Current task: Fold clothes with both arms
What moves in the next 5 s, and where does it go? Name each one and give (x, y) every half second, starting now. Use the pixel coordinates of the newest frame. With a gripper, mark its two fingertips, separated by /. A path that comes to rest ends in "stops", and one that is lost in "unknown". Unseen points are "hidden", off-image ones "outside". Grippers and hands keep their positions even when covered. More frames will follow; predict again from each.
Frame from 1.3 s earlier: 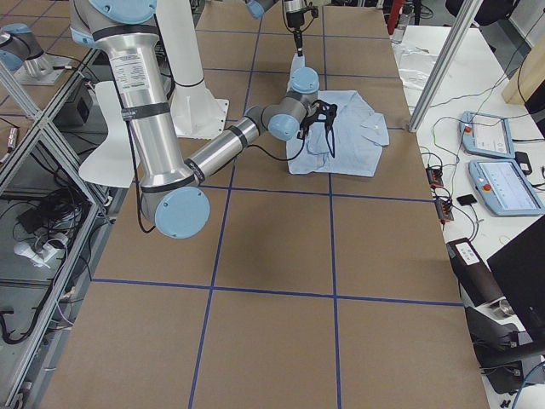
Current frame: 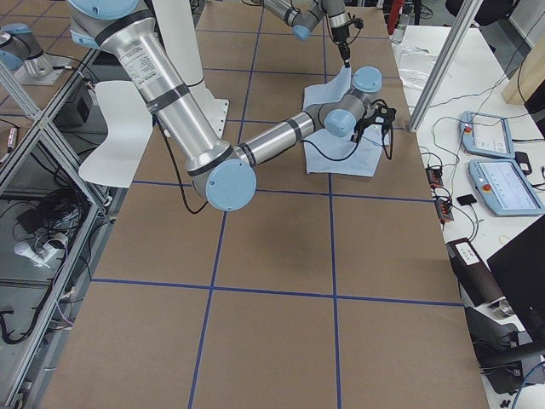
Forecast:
robot's left gripper: (346, 68)/(346, 68) (359, 74)/(359, 74) (361, 76)/(361, 76) (362, 77)/(362, 77) (360, 75)/(363, 77) (358, 67)/(362, 70) (354, 62)/(359, 65) stops
robot's right gripper: (358, 139)/(358, 139) (366, 145)/(366, 145) (369, 150)/(369, 150) (369, 150)/(369, 150) (371, 145)/(368, 153) (367, 138)/(361, 156) (336, 146)/(331, 164) (325, 157)/(320, 173) (324, 160)/(320, 174) (323, 163)/(320, 173) (321, 166)/(321, 166)

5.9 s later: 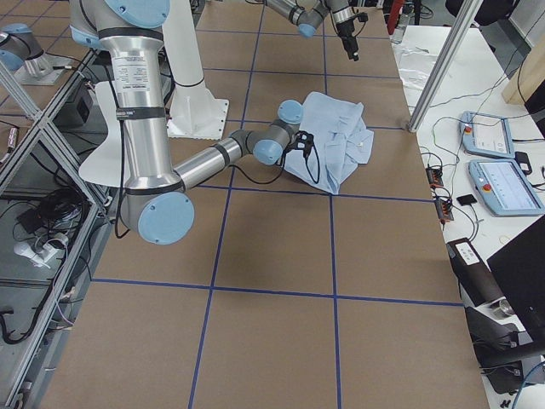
light blue shirt: (326, 141) (294, 146) (263, 151) (262, 151) (262, 151) (262, 151) (262, 151) (262, 151) (262, 151) (265, 149) (271, 145)
robot's left gripper: (351, 60)/(356, 62) (351, 60)/(355, 62) (351, 60)/(355, 62) (343, 66)/(347, 68) (315, 83)/(321, 84) (291, 103)/(297, 105) (292, 106)/(296, 109) (296, 105)/(300, 107) (297, 107)/(300, 109) (298, 108)/(299, 109) (308, 100)/(308, 100)
robot's right gripper: (279, 161)/(279, 161) (235, 151)/(235, 151) (200, 140)/(200, 140) (212, 124)/(212, 135) (258, 106)/(257, 128) (277, 109)/(276, 130) (279, 109)/(278, 131) stops

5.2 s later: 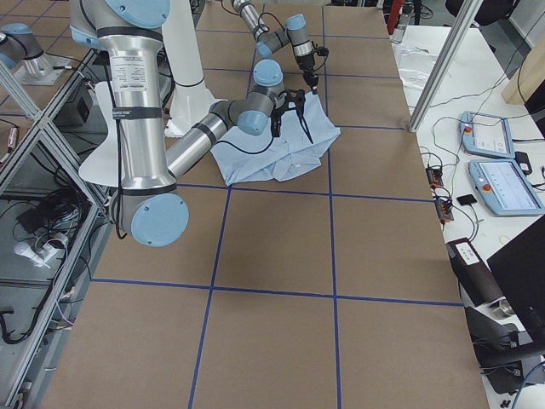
light blue shirt: (273, 143) (287, 136) (300, 131) (312, 126) (322, 122) stops
robot's left gripper: (314, 96)/(314, 96) (331, 95)/(331, 95) (360, 92)/(360, 92) (374, 88)/(374, 88) (376, 89)/(376, 89) (373, 88)/(377, 90) (354, 75)/(360, 79) (327, 59)/(333, 63) (316, 56)/(320, 59) (311, 60)/(316, 64) (309, 63)/(313, 66)
robot's right gripper: (279, 113)/(278, 134) (281, 114)/(280, 136) (284, 116)/(283, 137) (290, 116)/(289, 137) (291, 116)/(290, 137) (292, 115)/(291, 136) (291, 112)/(291, 131) (288, 112)/(291, 127) (283, 120)/(289, 132) (278, 126)/(284, 137) (276, 130)/(283, 141)

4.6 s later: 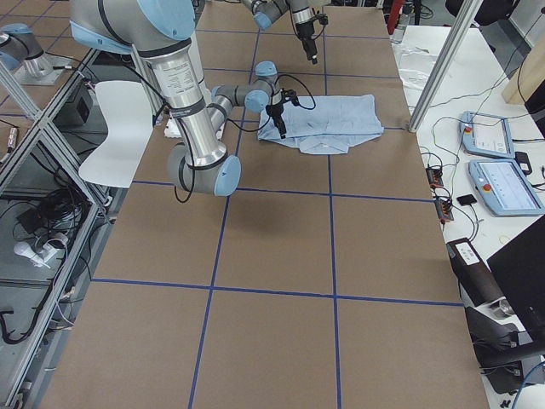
robot's left gripper: (310, 61)/(315, 65) (309, 63)/(313, 66) (307, 65)/(312, 68) (303, 68)/(308, 72) (301, 71)/(305, 75) stops
robot's right gripper: (277, 127)/(283, 138) (276, 130)/(282, 141) (277, 133)/(283, 144) (284, 141)/(291, 152) (288, 152)/(297, 164) (301, 132)/(310, 143) (303, 125)/(312, 135) (303, 128)/(312, 137) (303, 133)/(312, 142) (306, 136)/(315, 145) (313, 143)/(323, 151)

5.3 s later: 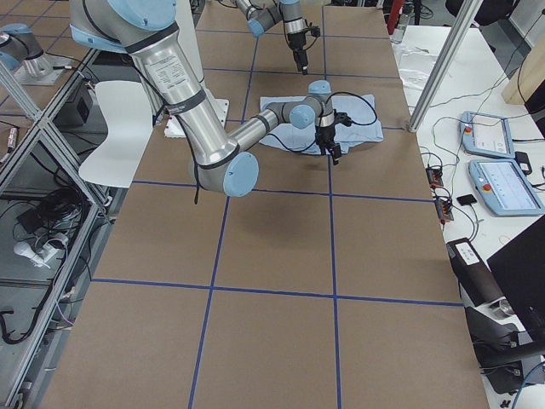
robot's left gripper: (301, 72)/(305, 76) (301, 73)/(305, 76) (297, 74)/(302, 78) (282, 84)/(287, 88) (268, 92)/(273, 98) (263, 95)/(267, 101) (261, 97)/(264, 102) stops
robot's right gripper: (324, 155)/(335, 163) (334, 147)/(346, 157) (328, 133)/(340, 144) (313, 134)/(322, 149) (299, 131)/(305, 146) (291, 127)/(296, 143) (290, 125)/(295, 141) (290, 125)/(295, 141) (290, 124)/(295, 140) (288, 123)/(292, 139) (282, 121)/(281, 138)

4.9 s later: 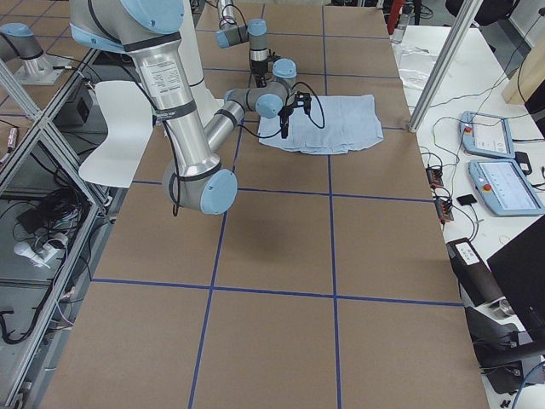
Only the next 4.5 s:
robot's right gripper: (284, 121)/(284, 138) (274, 122)/(269, 137) (262, 123)/(255, 137) (264, 126)/(255, 139) (268, 129)/(256, 141) (266, 130)/(254, 141) (264, 131)/(253, 142) (262, 133)/(254, 141) stops

